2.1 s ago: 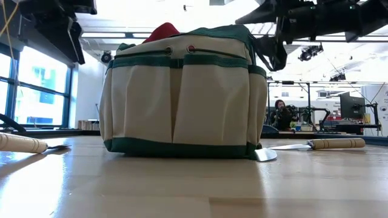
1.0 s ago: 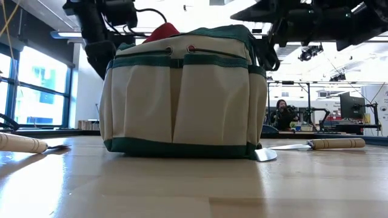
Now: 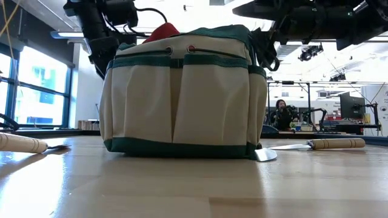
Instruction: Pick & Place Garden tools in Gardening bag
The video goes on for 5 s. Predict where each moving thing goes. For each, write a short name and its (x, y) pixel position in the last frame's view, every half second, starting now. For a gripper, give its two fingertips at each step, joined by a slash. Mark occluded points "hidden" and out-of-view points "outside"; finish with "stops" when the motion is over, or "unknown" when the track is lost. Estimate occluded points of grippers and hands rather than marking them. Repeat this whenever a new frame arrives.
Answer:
robot's left gripper: (119, 85)/(119, 81) (120, 85)/(121, 81) (124, 84)/(127, 79) (150, 72)/(151, 62) (172, 72)/(174, 63) (180, 82)/(182, 74) (183, 82)/(184, 75) (179, 85)/(178, 78) (175, 97)/(174, 92) (179, 96)/(178, 90) (192, 89)/(190, 81)
robot's right gripper: (232, 13)/(228, 34) (232, 13)/(228, 34) (232, 13)/(228, 34) (234, 10)/(229, 32) outside/(231, 17) outside outside outside outside outside outside

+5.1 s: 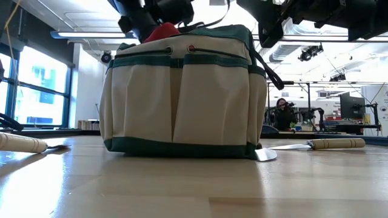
robot's left gripper: (192, 90)/(191, 82) (196, 88)/(196, 80) (196, 88)/(195, 80) (195, 92)/(194, 84) (197, 93)/(197, 86) (199, 87)/(198, 79) (197, 82)/(198, 73) (193, 79)/(196, 70) (197, 78)/(202, 68) (213, 102)/(221, 96) (209, 101)/(215, 98)
robot's right gripper: outside outside outside outside/(238, 1) outside/(238, 5) outside (256, 11)/(245, 25) outside/(275, 1) outside outside outside

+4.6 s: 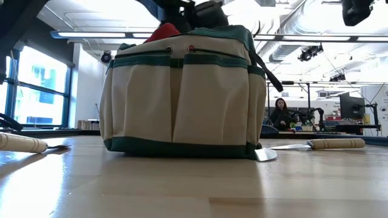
robot's left gripper: (218, 99)/(225, 93) (209, 101)/(215, 98) (206, 116)/(212, 114) (208, 118)/(215, 116) (207, 118)/(213, 117) (205, 135)/(211, 135) (204, 139)/(209, 139) (204, 145)/(205, 145) (207, 135)/(208, 135) (221, 96)/(222, 96) (225, 63)/(226, 64)

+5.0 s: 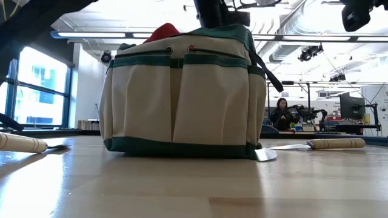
robot's left gripper: (225, 63)/(226, 64) (228, 22)/(229, 22) outside outside outside outside outside outside outside outside outside

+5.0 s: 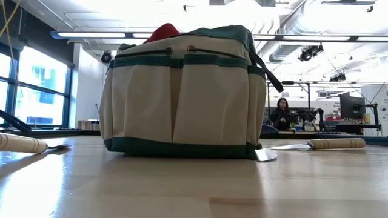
beige and green gardening bag: (183, 94) (183, 94) (183, 94) (183, 94) (183, 94) (183, 94) (183, 94) (183, 94) (183, 94) (175, 94) (173, 94)
green-handled pruning shears: hidden (55, 2) (83, 21) (101, 16) (114, 19) (119, 22) (121, 27) (124, 34) (124, 43) (118, 52) (116, 56)
robot's left gripper: outside outside outside outside outside outside outside (144, 4)/(142, 1) (144, 21)/(143, 19) (133, 29)/(131, 26) (131, 32)/(129, 30)

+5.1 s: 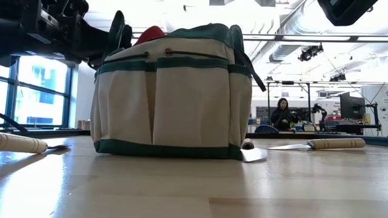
beige and green gardening bag: (172, 94) (171, 94) (171, 94) (171, 94) (170, 94) (169, 94) (166, 94) stops
green-handled pruning shears: (116, 56) (106, 64) (105, 64) (103, 63) (100, 62) (96, 60) (93, 58) stops
robot's left gripper: (131, 33)/(129, 31) (132, 37)/(127, 31) (132, 35)/(127, 29) (130, 33)/(124, 25) (128, 35)/(121, 28) (118, 35)/(109, 27) (105, 40)/(94, 31) (93, 41)/(81, 32) (68, 37)/(53, 22) (54, 31)/(35, 14) (64, 10)/outside

